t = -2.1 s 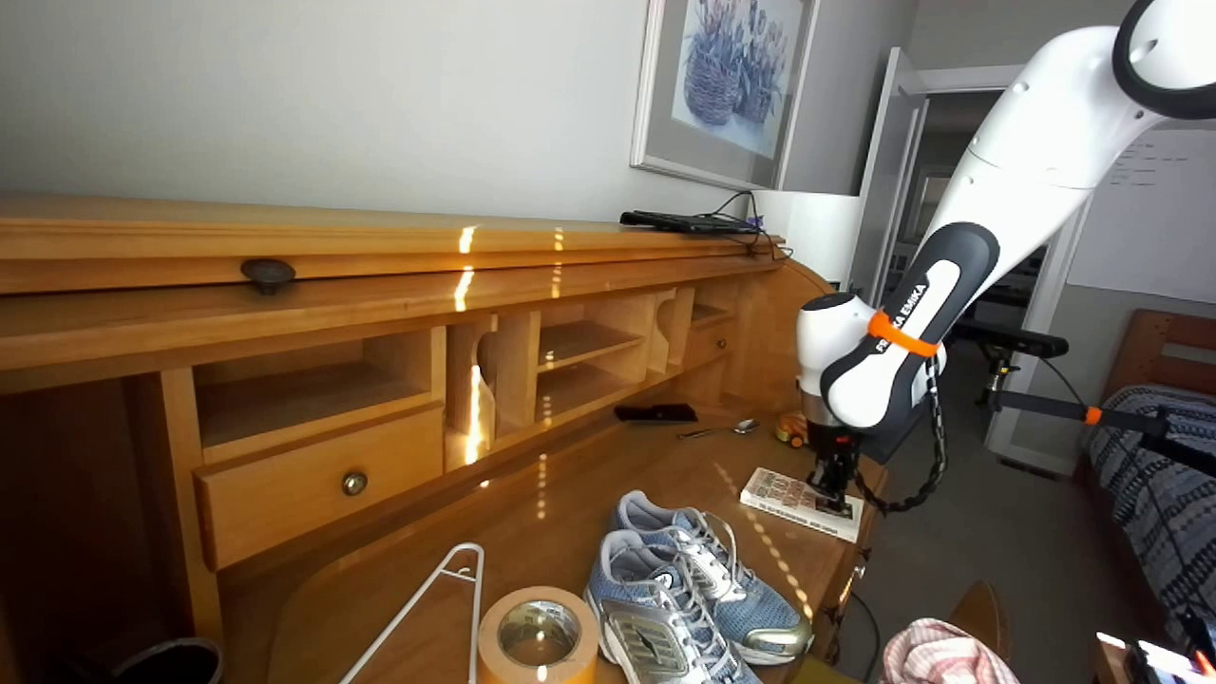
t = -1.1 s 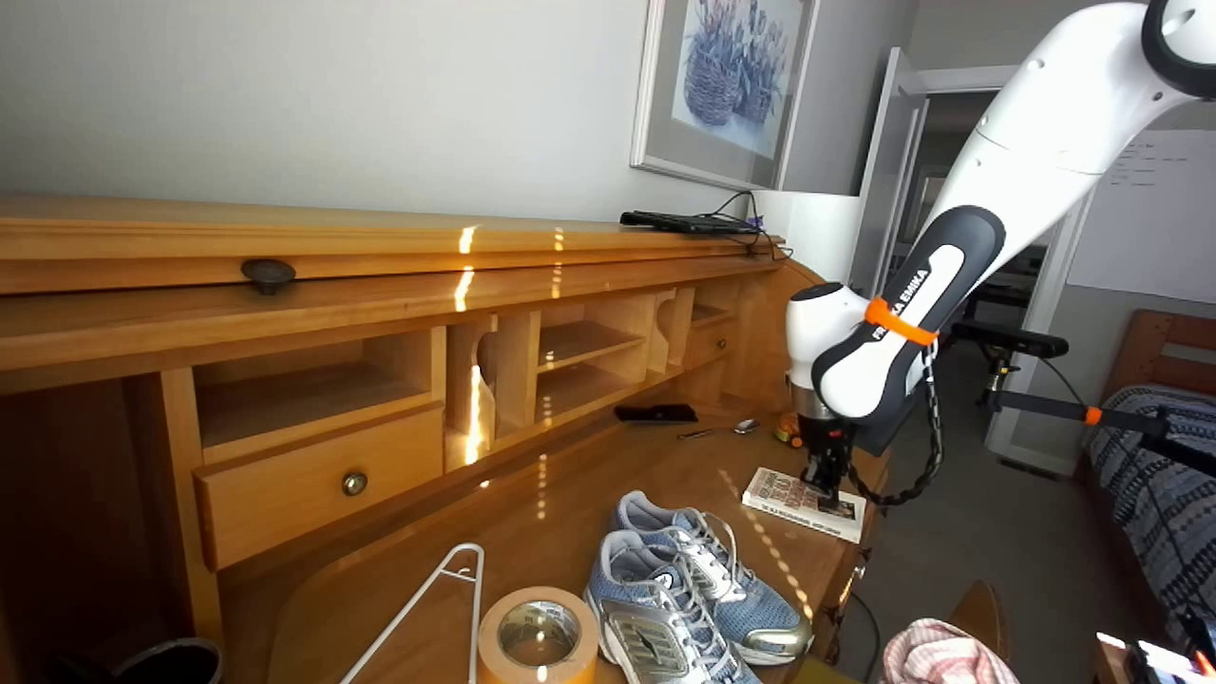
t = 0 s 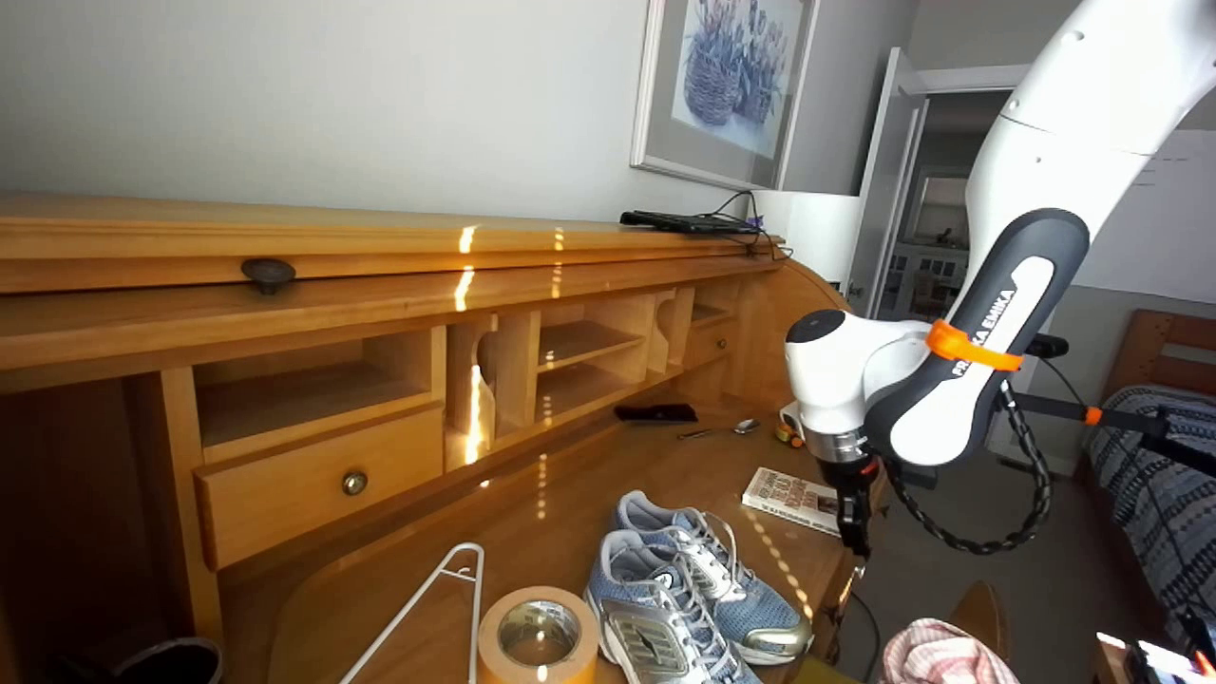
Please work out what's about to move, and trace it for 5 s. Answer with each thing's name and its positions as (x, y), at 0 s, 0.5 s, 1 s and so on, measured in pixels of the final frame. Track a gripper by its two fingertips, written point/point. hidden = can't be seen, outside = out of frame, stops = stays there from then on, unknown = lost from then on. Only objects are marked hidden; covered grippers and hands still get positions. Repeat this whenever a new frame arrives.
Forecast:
gripper: (863, 515)/(862, 550) (868, 486)/(870, 539) (882, 477)/(880, 534) (888, 485)/(880, 541) (884, 493)/(873, 548) (875, 492)/(861, 546) (877, 503)/(867, 544) (881, 499)/(870, 549) stops

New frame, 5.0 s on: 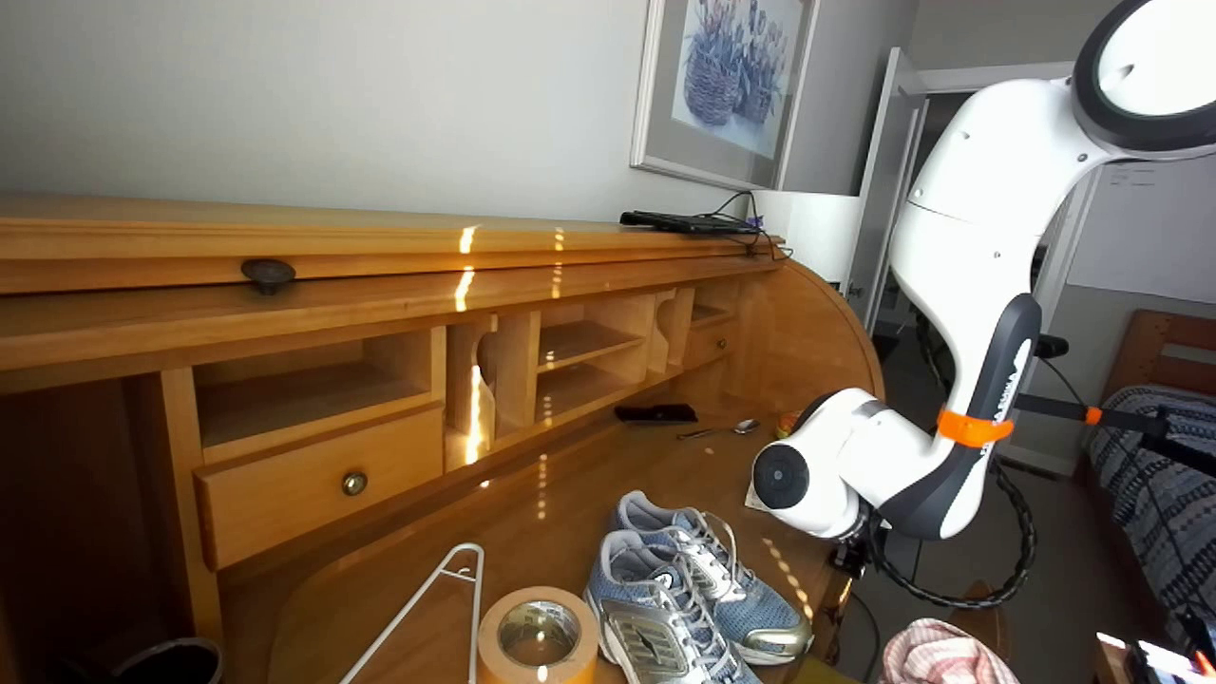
gripper: (875, 499)/(863, 554) (875, 492)/(862, 546) (871, 482)/(855, 535) (876, 481)/(860, 533) (874, 488)/(859, 536) (864, 516)/(857, 538) (838, 489)/(834, 498) (841, 493)/(840, 493) (834, 494)/(834, 495) (836, 504)/(835, 504) (844, 505)/(844, 505)

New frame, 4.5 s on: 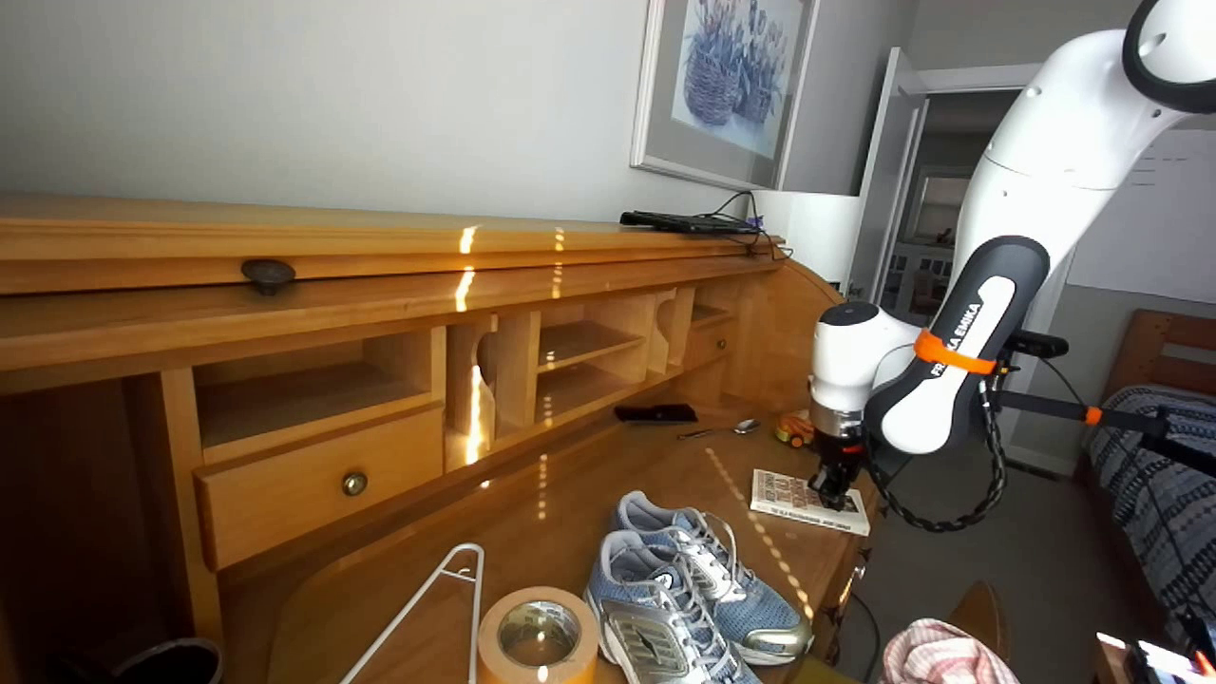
gripper: (836, 504)/(836, 504) (845, 505)/(844, 505) (847, 507)/(847, 507) (855, 526)/(855, 526) (869, 521)/(866, 536) (875, 496)/(875, 543) (884, 479)/(883, 534) (899, 488)/(892, 543) (898, 496)/(889, 550) (881, 493)/(869, 546) (869, 509)/(860, 548)

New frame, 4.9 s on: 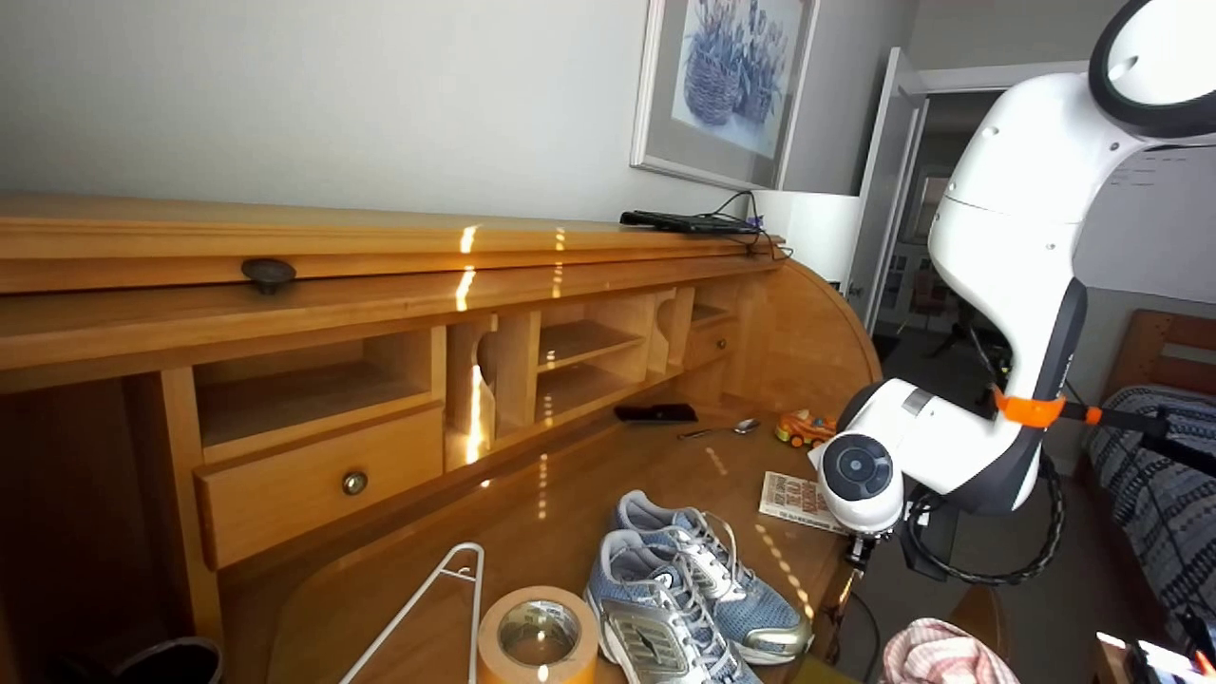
white paperback book: (819, 505) (819, 502) (819, 498) (797, 487) (769, 468) (730, 445) (695, 420) (672, 409) (660, 408) (648, 407) (648, 398)
gripper: (872, 502)/(861, 550) (867, 511)/(862, 530) (866, 508)/(863, 521) (842, 499)/(840, 513) (807, 475)/(804, 488) (770, 449)/(767, 462) (737, 423)/(734, 436) (713, 408)/(710, 421) (692, 399)/(690, 413) (687, 401)/(686, 414) (699, 393)/(697, 407)

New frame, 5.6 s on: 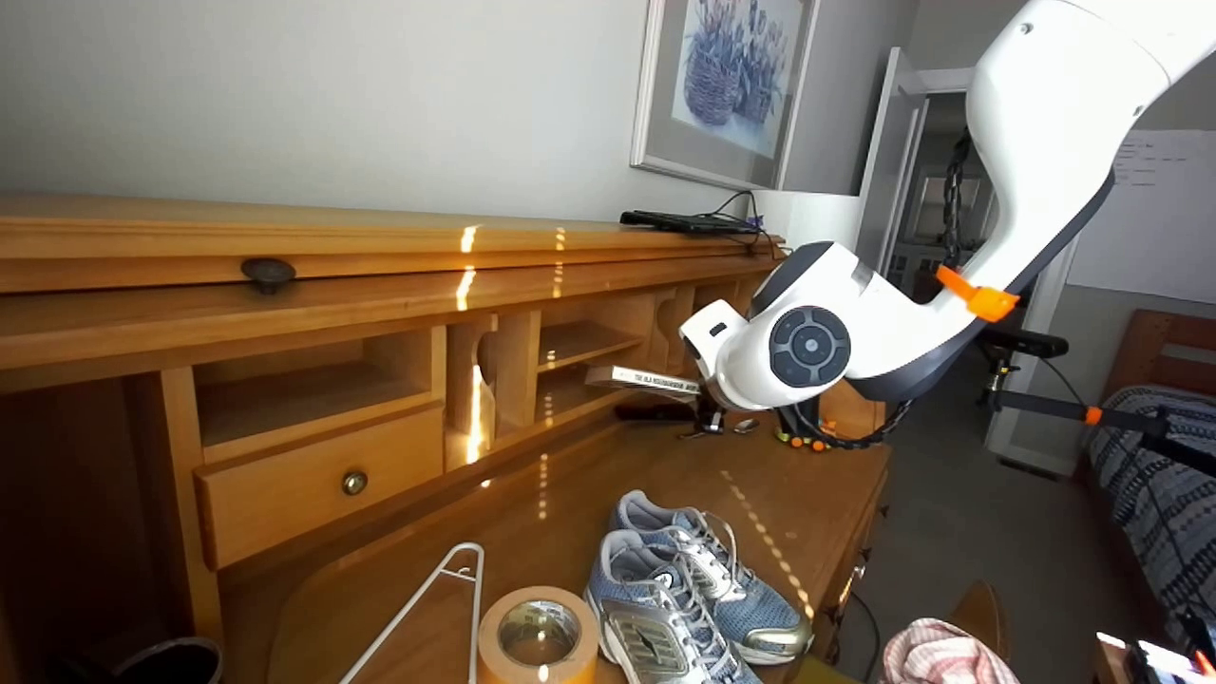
white paperback book: (652, 386) (641, 388) (621, 386) (607, 385) (593, 384) (582, 383) stops
gripper: (699, 384)/(698, 398) (689, 388)/(688, 401) (670, 385)/(668, 398) (656, 381)/(655, 394) (633, 378)/(633, 391) (620, 374)/(619, 387) (611, 371)/(611, 386) (614, 356)/(611, 397) (615, 378)/(612, 397) (616, 371)/(611, 396) (628, 374)/(624, 390)

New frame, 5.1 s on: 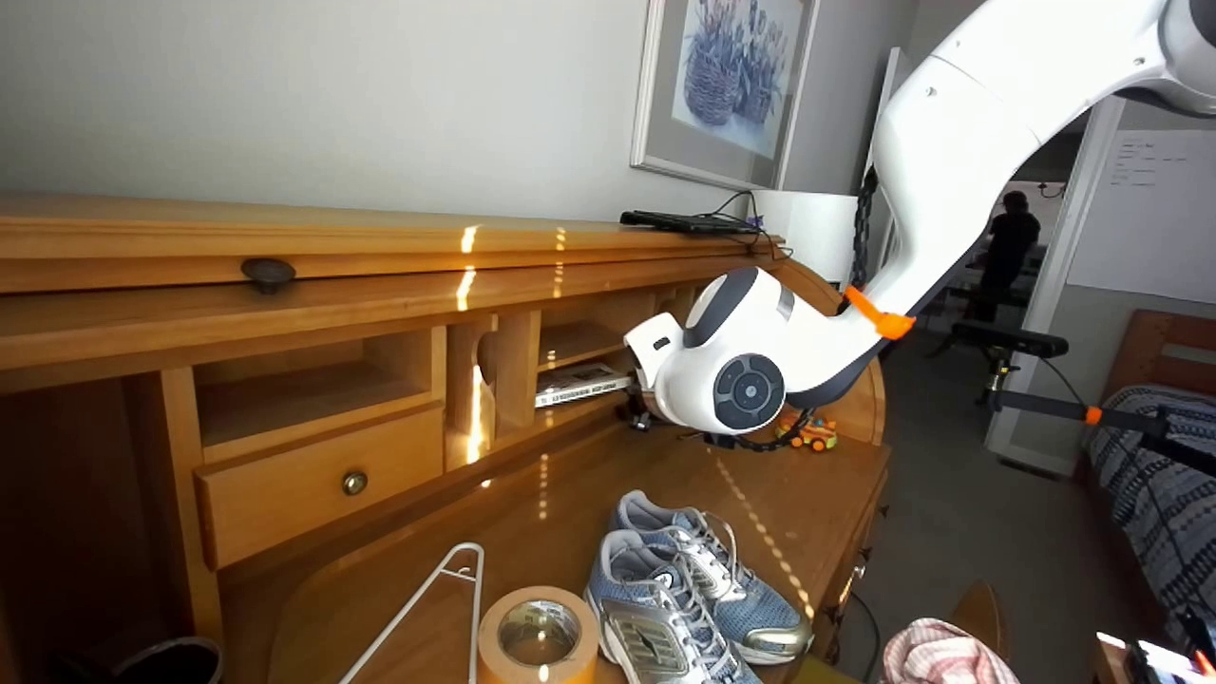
gripper: (630, 376)/(627, 389) (649, 365)/(642, 396) (656, 382)/(656, 382) (672, 406)/(672, 407) (666, 425)/(666, 425) (652, 416)/(652, 417) (637, 410)/(637, 411) (622, 386)/(622, 386) (620, 381)/(619, 381) (611, 383)/(611, 383) (622, 388)/(622, 389)

